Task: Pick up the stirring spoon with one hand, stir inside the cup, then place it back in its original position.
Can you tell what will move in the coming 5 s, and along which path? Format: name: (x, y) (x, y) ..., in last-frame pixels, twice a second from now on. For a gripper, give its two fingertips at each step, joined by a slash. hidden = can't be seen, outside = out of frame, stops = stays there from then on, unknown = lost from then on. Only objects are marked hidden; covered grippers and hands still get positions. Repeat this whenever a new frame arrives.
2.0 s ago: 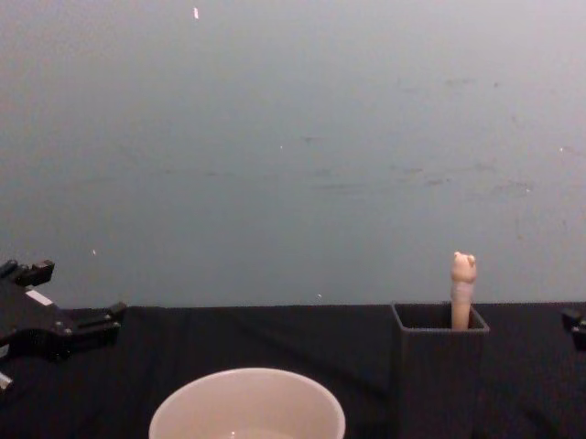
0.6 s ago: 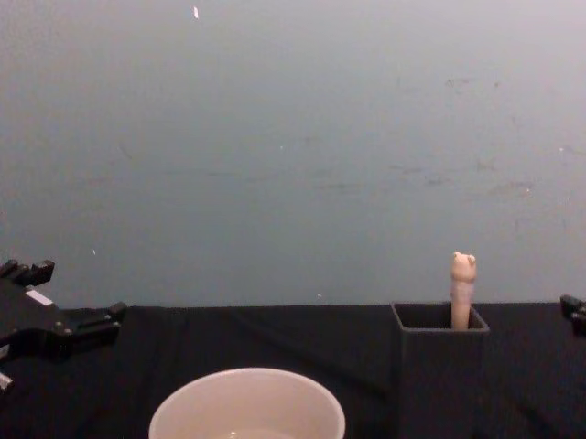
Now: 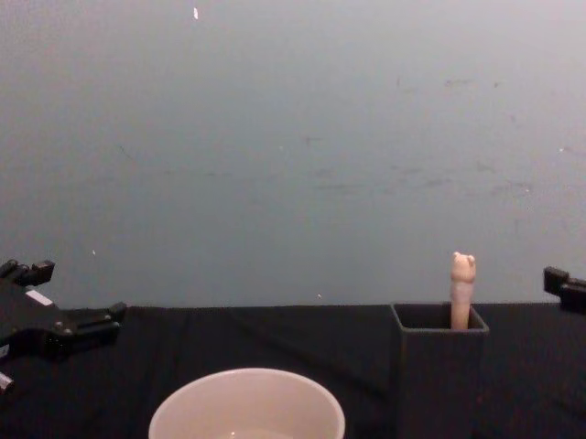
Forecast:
metal spoon with beige bear handle: (459, 352) (459, 352) (459, 352) (459, 352) (459, 352) (459, 352) (460, 352) (466, 351) (469, 351) (469, 340) (469, 304)
black square utensil holder: (439, 380) (439, 380) (439, 380) (439, 380) (439, 380) (439, 380) (439, 380) (444, 377) (451, 376) (448, 378) (441, 380)
robot's right gripper: (553, 278)/outside (496, 287)/(556, 254) (446, 287)/(505, 260) (426, 289)/(485, 263) (425, 283)/(484, 260) (425, 283)/(484, 260) (430, 280)/(478, 261) (446, 274)/(466, 266) (450, 273)/(464, 268) (451, 264)/(464, 259) (455, 222)/(468, 219)

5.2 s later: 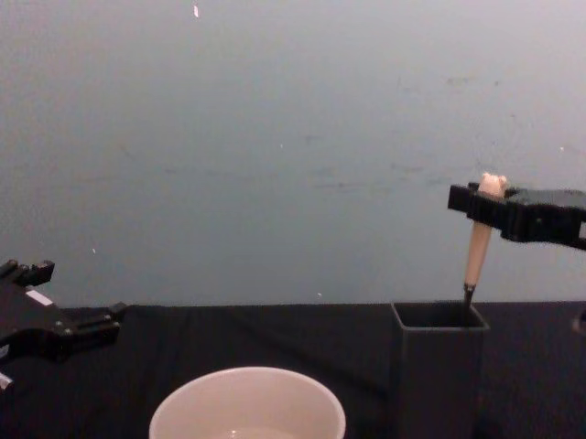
metal spoon with beige bear handle: (470, 285) (467, 248) (451, 221) (432, 197) (390, 207) (352, 243) (327, 279) (316, 297) (311, 305) (307, 313) (297, 319)
robot's right gripper: (458, 197)/(472, 195) (461, 159)/(474, 159) (457, 122)/(470, 122) (435, 100)/(448, 102) (386, 109)/(399, 111) (342, 146)/(355, 146) (312, 183)/(326, 182) (292, 211)/(306, 208) (286, 221)/(300, 218) stops

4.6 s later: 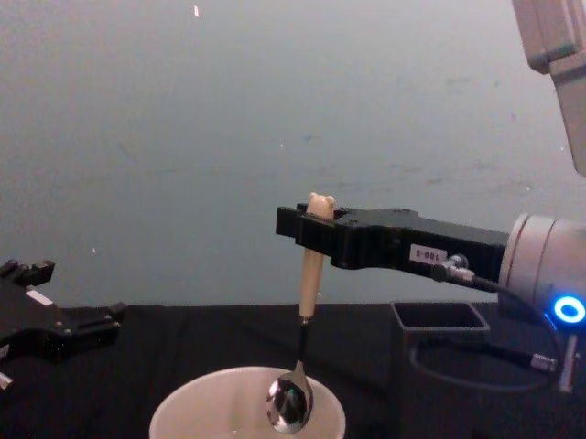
metal spoon with beige bear handle: (306, 315) (295, 320) (284, 325) (263, 347) (241, 368) (237, 371) (255, 359) (287, 363) (282, 389) (245, 400) (230, 390)
robot's right gripper: (287, 220)/(301, 217) (288, 219)/(302, 216) (272, 226)/(287, 224) (242, 252)/(257, 248) (213, 274)/(229, 269) (199, 288)/(215, 282) (229, 277)/(243, 271) (265, 275)/(279, 270) (269, 293)/(283, 286) (214, 310)/(230, 302) (196, 297)/(212, 290)

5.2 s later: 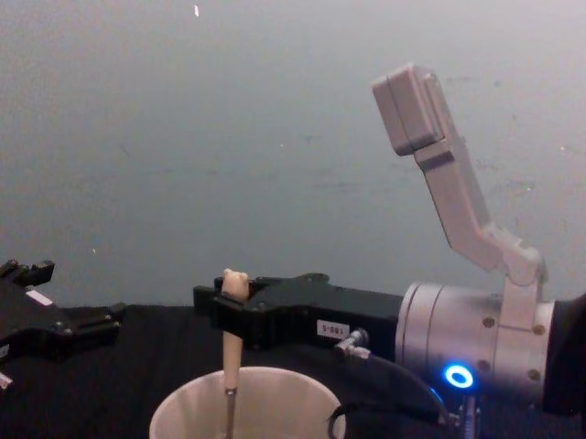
metal spoon with beige bear handle: (231, 384) (269, 365) (282, 381) (252, 396) (221, 392) (239, 376) (273, 367) (278, 385) (246, 387) (249, 354) (267, 326)
robot's right gripper: (204, 298)/(219, 291) (244, 281)/(259, 275) (270, 287)/(284, 280) (226, 304)/(241, 297) (188, 301)/(204, 294) (209, 289)/(224, 283) (250, 282)/(264, 275) (253, 298)/(267, 290) (214, 296)/(229, 289) (223, 263)/(238, 257) (246, 230)/(261, 226)

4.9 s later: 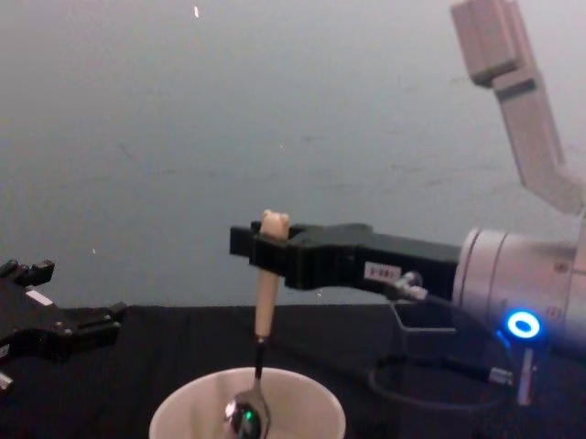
metal spoon with beige bear handle: (262, 334) (286, 294) (332, 249) (395, 213) (451, 198) (472, 216) (474, 251) (460, 299) (450, 336) (444, 348) (446, 353)
robot's right gripper: (240, 240)/(255, 235) (271, 195)/(286, 194) (326, 151)/(340, 152) (398, 115)/(411, 118) (458, 105)/(471, 109) (483, 121)/(496, 123) (471, 161)/(485, 162) (448, 216)/(461, 214) (439, 254)/(452, 251) (436, 274)/(449, 271) (439, 281)/(452, 278)

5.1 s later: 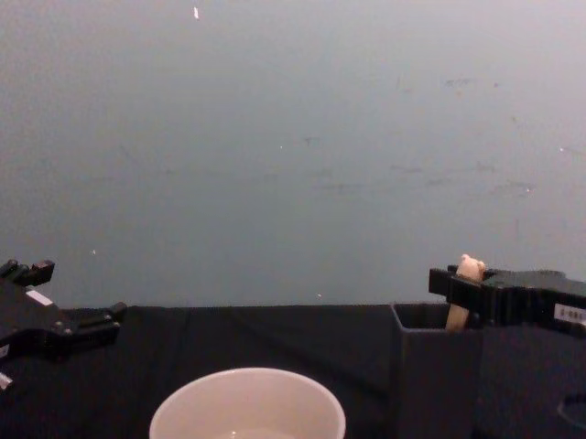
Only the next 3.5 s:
robot's right gripper: (439, 280)/(452, 277) (439, 279)/(452, 276) (439, 279)/(452, 276) (424, 281)/(460, 273) (414, 283)/(473, 271) (460, 196)/(532, 188) (524, 257)/outside (524, 346)/outside

